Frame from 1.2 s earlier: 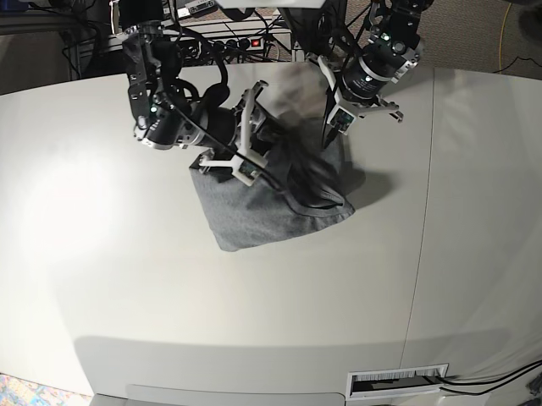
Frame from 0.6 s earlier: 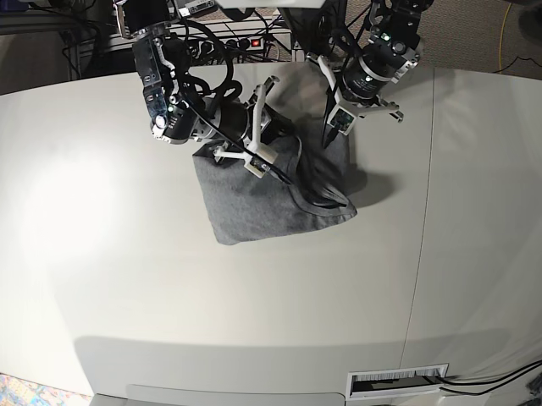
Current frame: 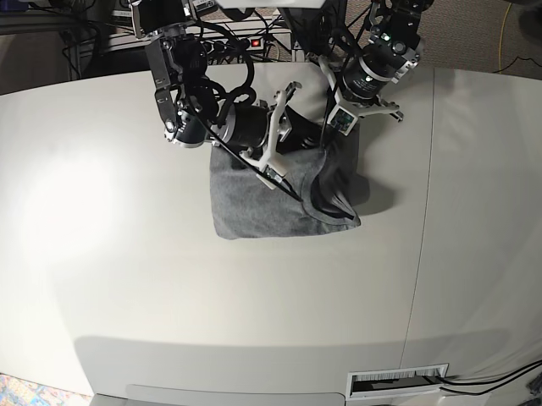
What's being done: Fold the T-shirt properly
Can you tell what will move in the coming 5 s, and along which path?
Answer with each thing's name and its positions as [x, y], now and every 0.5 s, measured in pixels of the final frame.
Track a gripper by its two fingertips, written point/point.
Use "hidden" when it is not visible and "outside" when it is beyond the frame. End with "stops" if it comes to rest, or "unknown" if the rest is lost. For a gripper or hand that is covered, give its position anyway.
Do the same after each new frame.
grey T-shirt: [286, 181] [292, 178] [297, 175] [302, 172] [304, 171] [307, 171] [309, 173] [312, 175] [321, 185] [329, 195] [329, 195]
robot's left gripper: [329, 123]/[328, 122] [329, 123]/[328, 122] [343, 123]/[340, 120] [343, 144]/[340, 141] [332, 142]/[328, 140] [291, 128]/[288, 125] [324, 130]/[321, 128] [365, 159]/[361, 157] [377, 213]/[374, 211] [427, 236]/[424, 234] [364, 206]/[362, 206]
robot's right gripper: [318, 129]/[316, 131] [342, 125]/[341, 127] [338, 98]/[330, 111] [317, 88]/[311, 103] [256, 162]/[252, 168] [235, 227]/[234, 229] [232, 225]/[231, 226] [244, 185]/[243, 185] [259, 141]/[258, 142] [235, 160]/[234, 161] [218, 171]/[217, 171]

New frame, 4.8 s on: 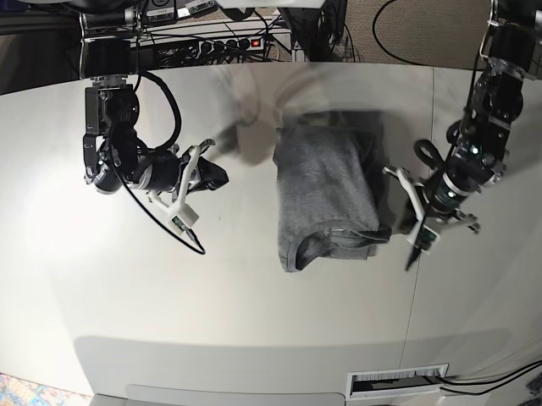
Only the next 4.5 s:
grey T-shirt: [329, 195] [329, 195] [339, 204] [379, 224] [395, 220] stops
robot's left gripper: [405, 235]/[404, 234] [326, 200]/[325, 199] [326, 191]/[325, 191] [380, 225]/[379, 224] [372, 235]/[371, 234] [354, 194]/[353, 193] [392, 119]/[391, 118] [408, 38]/[407, 38] outside outside
robot's right gripper: [221, 170]/[220, 171] [219, 171]/[218, 172] [218, 169]/[217, 170] [211, 177]/[210, 178] [198, 181]/[197, 181] [171, 154]/[171, 155] [125, 95]/[124, 95] [129, 10]/[129, 10] outside outside

